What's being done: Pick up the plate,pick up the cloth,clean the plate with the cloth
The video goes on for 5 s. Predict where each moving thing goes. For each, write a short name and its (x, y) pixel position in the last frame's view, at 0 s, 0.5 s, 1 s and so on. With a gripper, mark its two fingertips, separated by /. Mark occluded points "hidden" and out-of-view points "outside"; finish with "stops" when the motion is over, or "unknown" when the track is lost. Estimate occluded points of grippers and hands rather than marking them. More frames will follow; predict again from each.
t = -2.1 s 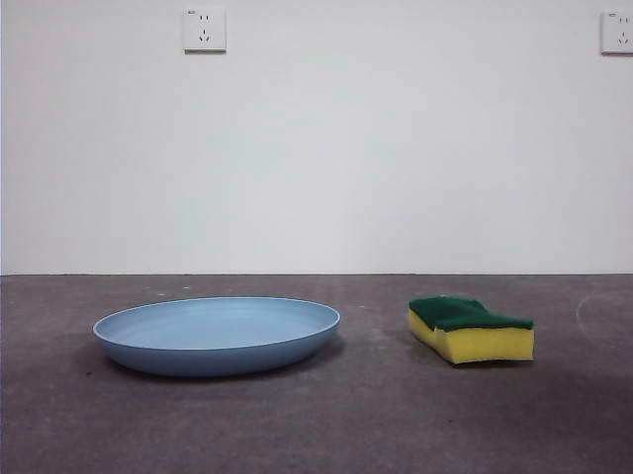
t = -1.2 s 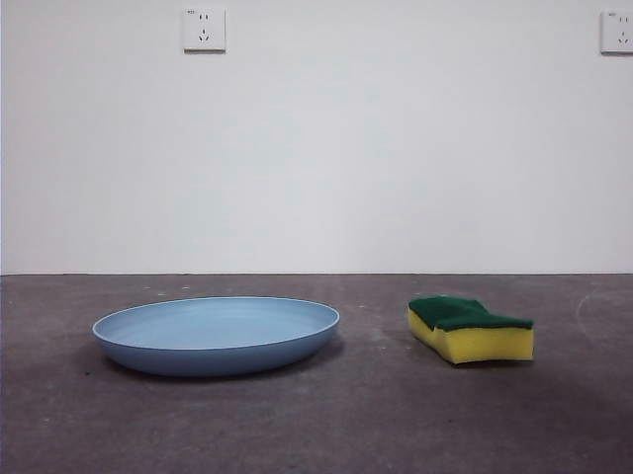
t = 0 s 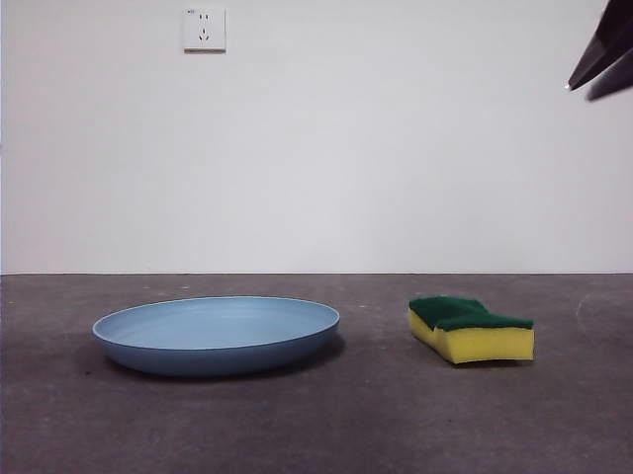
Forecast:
blue plate: (216, 336) (216, 336) (216, 336) (216, 336) (216, 336) (217, 336) (226, 316) (224, 163) (209, 133) (207, 144) (207, 173)
green and yellow sponge: (471, 330) (471, 330) (471, 330) (471, 330) (471, 330) (471, 330) (471, 330) (471, 330) (473, 330) (458, 277) (400, 118)
left gripper: outside (46, 186)/(121, 145) (78, 276)/(153, 252) (100, 317)/(161, 305) (108, 323)/(165, 316) (113, 329)/(169, 324) (136, 303)/(150, 308) (132, 139)/(146, 142) (116, 107)/(130, 112) (116, 116)/(130, 121) (117, 140)/(130, 145)
right gripper: (568, 88)/(587, 99) (541, 77)/(613, 123) (536, 75)/(618, 129) (536, 75)/(618, 129) (536, 75)/(618, 129) (536, 75)/(618, 130) (531, 84)/(614, 136) (475, 148)/(557, 175) (429, 289)/(503, 289) (426, 278)/(477, 270) (393, 108)/(410, 108)

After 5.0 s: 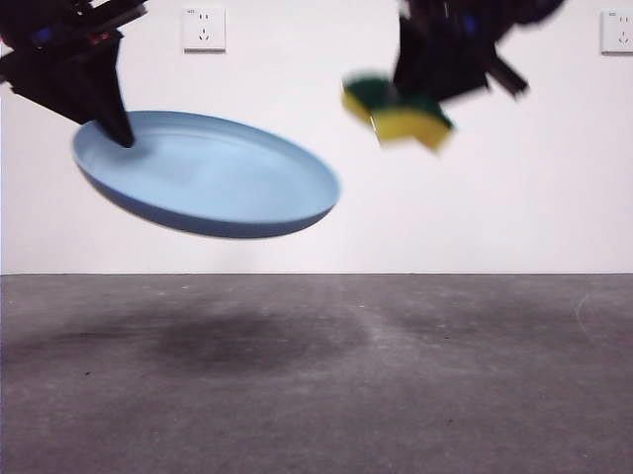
blue plate: (207, 174) (285, 134) (289, 143) (269, 162) (277, 143) (247, 182) (203, 251) (203, 317) (196, 336) stops
green and yellow sponge: (398, 112) (310, 103) (287, 143) (331, 153) (295, 128) (389, 120) (399, 12) hidden hidden (450, 155) (439, 288)
left gripper: (117, 141)/(131, 146) (185, 117)/(198, 120) (189, 118)/(201, 121) (171, 131)/(185, 136) (186, 117)/(200, 121) (158, 140)/(172, 144) (124, 206)/(137, 211) (125, 283)/(139, 287) (108, 297)/(148, 300) (87, 181)/(163, 173) (66, 52)/(144, 29)
right gripper: (392, 101)/(408, 102) (302, 94)/(317, 99) (281, 139)/(297, 140) (324, 153)/(339, 151) (287, 125)/(303, 127) (381, 116)/(397, 113) (390, 0)/(405, 0) outside outside (438, 157)/(456, 151) (412, 291)/(453, 283)

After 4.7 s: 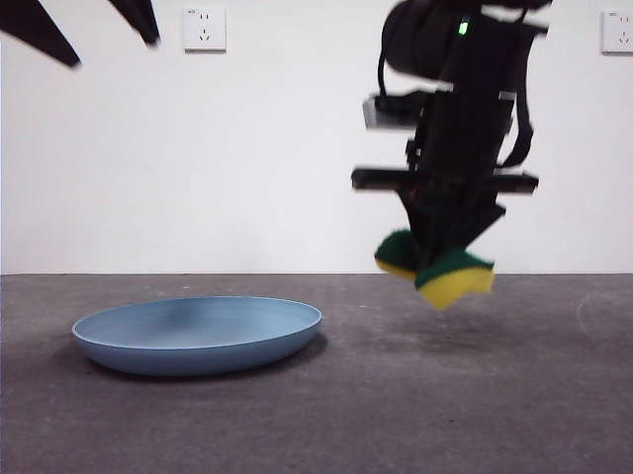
green and yellow sponge: (434, 269) (443, 306) (449, 329) stops
left gripper: (77, 65)/(154, 43) (57, 41)/(134, 17) (57, 25)/(131, 0) (79, 24)/(146, 0) outside outside outside outside outside outside outside
right gripper: (425, 269)/(441, 265) (401, 310)/(464, 300) (404, 273)/(472, 265) (435, 167)/(460, 170) outside (512, 68)/(518, 76) (514, 69)/(520, 77) (515, 70)/(520, 78) (515, 70)/(520, 78) (515, 70)/(520, 78) (526, 57)/(531, 65)

